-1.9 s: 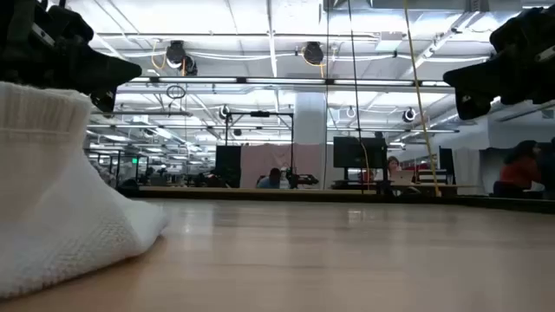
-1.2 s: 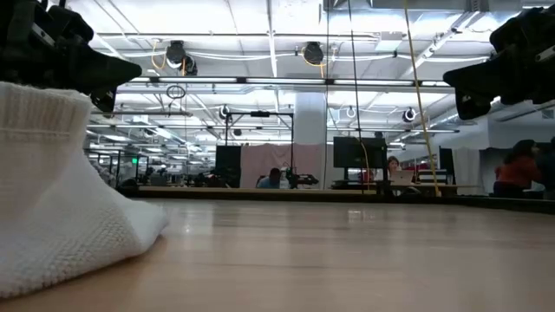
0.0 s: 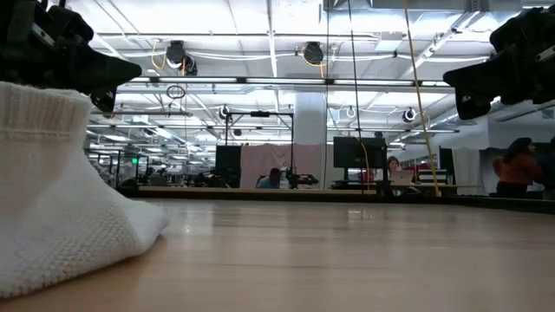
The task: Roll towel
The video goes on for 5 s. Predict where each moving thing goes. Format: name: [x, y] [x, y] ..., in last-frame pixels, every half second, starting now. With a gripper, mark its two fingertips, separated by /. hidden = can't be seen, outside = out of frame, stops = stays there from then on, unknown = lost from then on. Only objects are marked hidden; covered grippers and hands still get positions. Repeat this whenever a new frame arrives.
robot's left gripper: [140, 74]/[139, 72] [140, 74]/[139, 72] [142, 72]/[141, 71] [148, 55]/[148, 53] outside outside outside outside outside outside [93, 61]/outside
robot's right gripper: [444, 76]/[444, 76] [444, 76]/[444, 76] [444, 76]/[444, 76] [444, 76]/[444, 76] [444, 75]/[444, 75] [444, 75]/[444, 75] [440, 72]/[440, 72] outside outside outside outside

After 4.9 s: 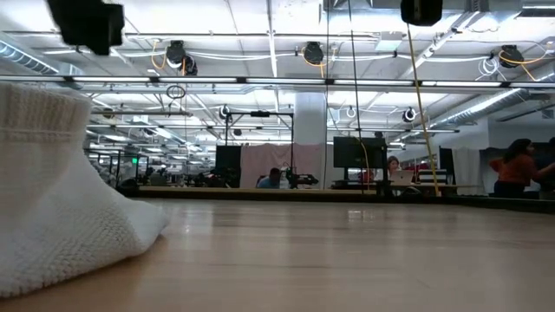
cream plaid towel: [61, 196] [61, 196] [74, 168] [110, 117] [158, 141] [191, 146] [224, 151] [230, 146] [243, 149] [252, 152] [255, 153]
robot's left gripper: [99, 57]/outside [43, 95]/outside [37, 168]/[25, 160] outside outside outside outside outside outside [247, 18]/outside [277, 74]/[298, 48]
robot's right gripper: outside outside outside outside outside outside outside/[310, 4] [316, 1]/[317, 3] outside [342, 15]/[342, 15] [343, 24]/[343, 24]

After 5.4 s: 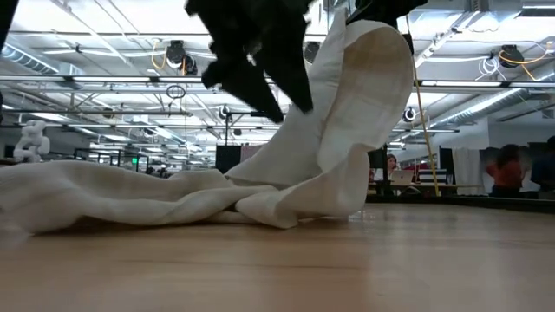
cream plaid towel: [257, 154] [260, 152] [264, 149] [283, 146] [292, 142] [296, 133] [299, 124] [292, 132] [296, 138] [308, 136] [306, 133]
robot's left gripper: [286, 123]/[313, 113] [311, 123]/[312, 123] [296, 46]/[297, 45] [303, 50]/[324, 36] [322, 39]/[323, 38] outside outside [273, 1]/outside outside outside outside
robot's right gripper: [345, 27]/[345, 27] [348, 19]/[348, 19] [352, 6]/[352, 6] outside outside outside outside [409, 46]/[410, 58] outside/[366, 6] outside/[344, 29] [356, 10]/[356, 12]

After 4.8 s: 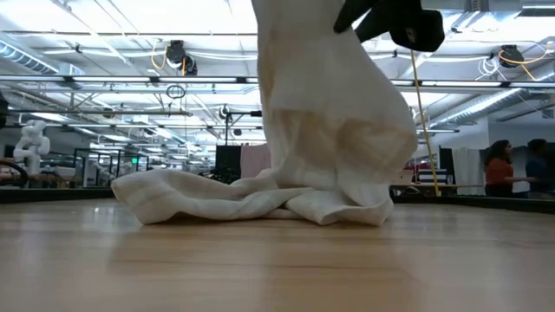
cream plaid towel: [305, 133] [306, 133] [303, 136] [301, 135] [302, 134] [310, 133] [314, 132] [318, 130] stops
robot's left gripper: outside outside outside outside outside outside outside [232, 98]/[233, 78] [220, 158]/[225, 137] [235, 174]/[243, 154] [263, 160]/[264, 158]
robot's right gripper: [340, 29]/[346, 40] outside/[402, 16] [367, 64]/[383, 90] [350, 89]/[367, 114] [321, 17]/[332, 50] [327, 6]/[327, 9] outside outside outside stops

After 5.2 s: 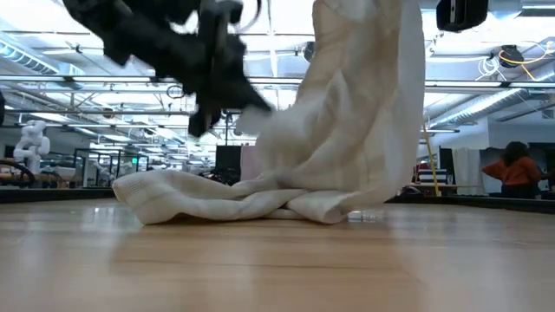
cream plaid towel: [323, 130] [309, 118] [320, 135] [320, 163] [299, 173] [299, 173] [300, 173] [306, 171] [312, 169] [344, 131] [287, 95]
robot's left gripper: [272, 102]/[272, 101] [271, 4]/[271, 4] [244, 34]/[244, 34] [252, 81]/[252, 80] [258, 72]/[258, 72] [258, 72]/[258, 72] [258, 73]/[258, 72] [258, 73]/[258, 72] [263, 58]/[263, 57] outside outside
robot's right gripper: outside outside [404, 10]/[404, 10] [434, 51]/[434, 68] [468, 36]/[453, 60] [469, 124]/[441, 133] [475, 183]/[447, 186] [455, 196]/[447, 197] [454, 130]/[454, 131] outside outside

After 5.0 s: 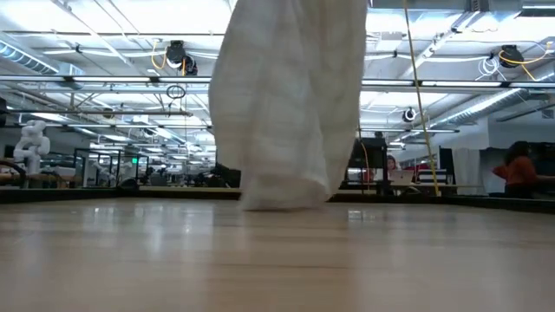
cream plaid towel: [287, 95] [288, 103] [290, 110] [304, 118] [312, 121] [314, 121] [317, 120] [316, 121] [309, 123] [271, 97] [264, 97]
robot's left gripper: outside outside outside [202, 52]/[197, 36] [197, 99]/[191, 68] [196, 146]/[204, 124] [197, 196]/[227, 181] [224, 167]/[229, 164] [216, 80]/[216, 79] outside outside

